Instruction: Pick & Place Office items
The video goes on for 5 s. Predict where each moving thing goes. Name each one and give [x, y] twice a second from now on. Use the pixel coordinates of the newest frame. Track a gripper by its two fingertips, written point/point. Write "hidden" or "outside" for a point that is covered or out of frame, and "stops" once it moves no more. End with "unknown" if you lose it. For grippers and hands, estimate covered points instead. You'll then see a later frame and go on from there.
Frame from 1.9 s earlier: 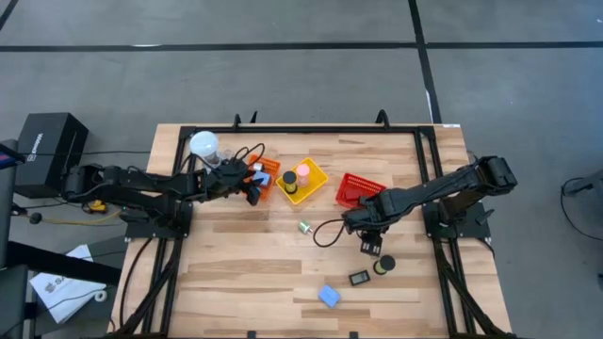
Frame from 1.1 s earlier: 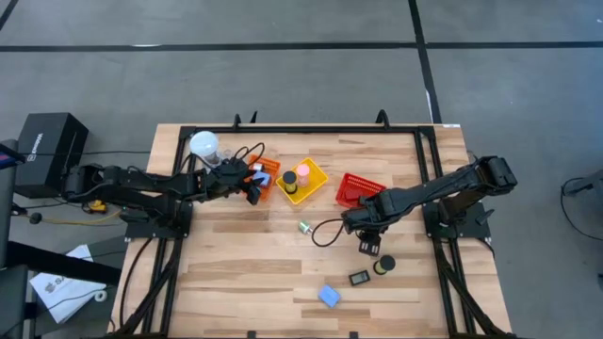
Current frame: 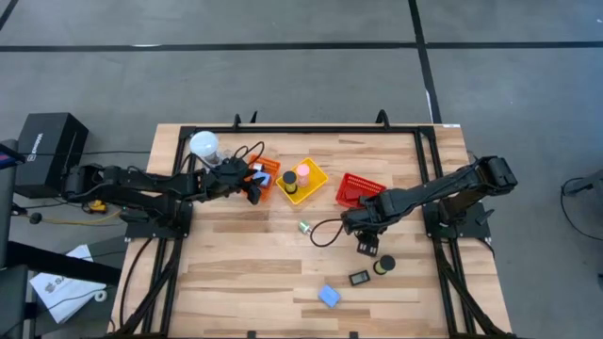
dark blue bottle with black cap: hidden hidden hidden hidden hidden hidden hidden [351, 228] [334, 205] [321, 175] [320, 174]
robot's right gripper: [365, 239]/[369, 226] [364, 237]/[367, 225] [362, 236]/[365, 223] [362, 236]/[365, 223] [361, 237]/[363, 224] [360, 237]/[361, 223] [359, 238]/[360, 225] [352, 235]/[354, 222] [335, 210]/[337, 198] [320, 180]/[323, 168] [318, 178]/[320, 167]

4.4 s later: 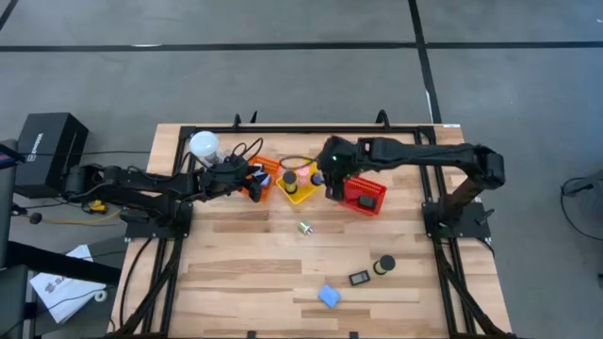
robot's right gripper: [322, 182]/[324, 171] [319, 177]/[321, 166] [317, 178]/[319, 166] [333, 181]/[335, 169] [355, 206]/[358, 194] [359, 235]/[359, 222] [359, 272]/[356, 259] [358, 284]/[354, 272] stops

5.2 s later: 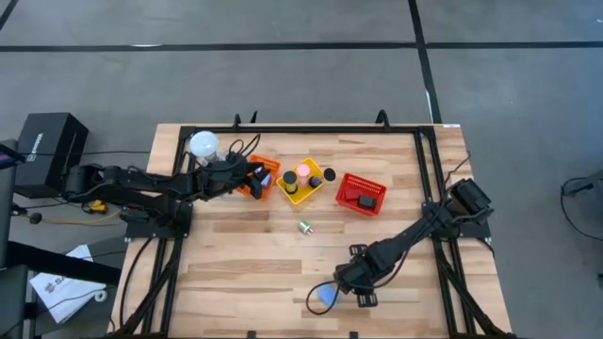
robot's left gripper: [264, 164]/[270, 170] [264, 163]/[270, 169] [264, 163]/[271, 169] [265, 163]/[271, 168] [265, 161]/[271, 167] [265, 161]/[272, 167] [266, 160]/[272, 166] [266, 154]/[272, 160] [282, 193]/[281, 202] [311, 209]/[308, 223] [311, 220]/[306, 234]
robot's right gripper: [357, 283]/[355, 273] [352, 277]/[351, 267] [349, 238]/[350, 228] [349, 194]/[352, 185] [349, 194]/[352, 185] [351, 201]/[355, 191] [354, 202]/[357, 189] [356, 209]/[357, 195] [349, 210]/[349, 195] [342, 213]/[343, 199] [341, 215]/[343, 203]

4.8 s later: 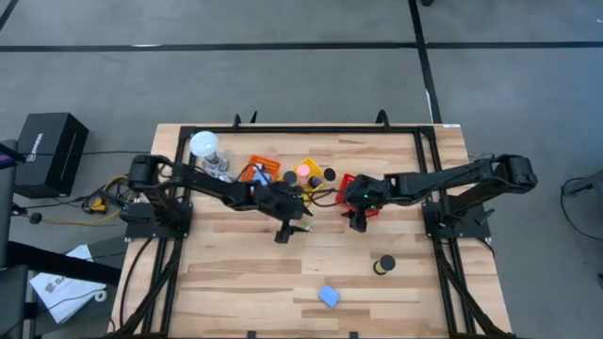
green and white plug adapter: [305, 227] [305, 227] [301, 224] [297, 221] [279, 207] [250, 186] stops
robot's left gripper: [312, 217]/[308, 231] [309, 220]/[306, 234] [306, 225]/[303, 235] [307, 224]/[305, 231] [280, 199]/[280, 207] [248, 180]/[251, 187] [247, 182]/[251, 191] [256, 173]/[261, 184] [264, 180]/[268, 191] stops
robot's right gripper: [341, 214]/[343, 201] [341, 216]/[343, 203] [341, 216]/[343, 203] [341, 216]/[343, 203] [341, 216]/[343, 203] [340, 216]/[342, 203] [336, 214]/[339, 202] [332, 213]/[334, 200] [329, 212]/[331, 199] stops

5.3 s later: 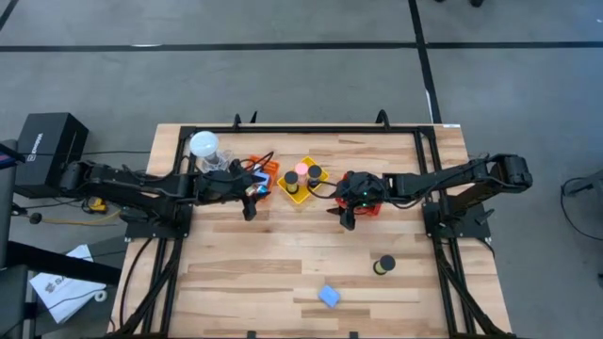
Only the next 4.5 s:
robot's left gripper: [266, 180]/[271, 192] [266, 180]/[271, 192] [267, 179]/[271, 191] [267, 179]/[272, 191] [268, 179]/[272, 190] [268, 178]/[272, 190] [271, 174]/[275, 186] [272, 174]/[276, 185] [278, 188]/[280, 200] [278, 200]/[280, 211]
robot's right gripper: [327, 210]/[329, 197] [327, 210]/[329, 197] [327, 210]/[329, 197] [326, 210]/[329, 197] [325, 210]/[328, 197] [325, 210]/[328, 197] [335, 239]/[333, 226] [331, 262]/[327, 248] [331, 292]/[329, 277] [336, 302]/[340, 286]

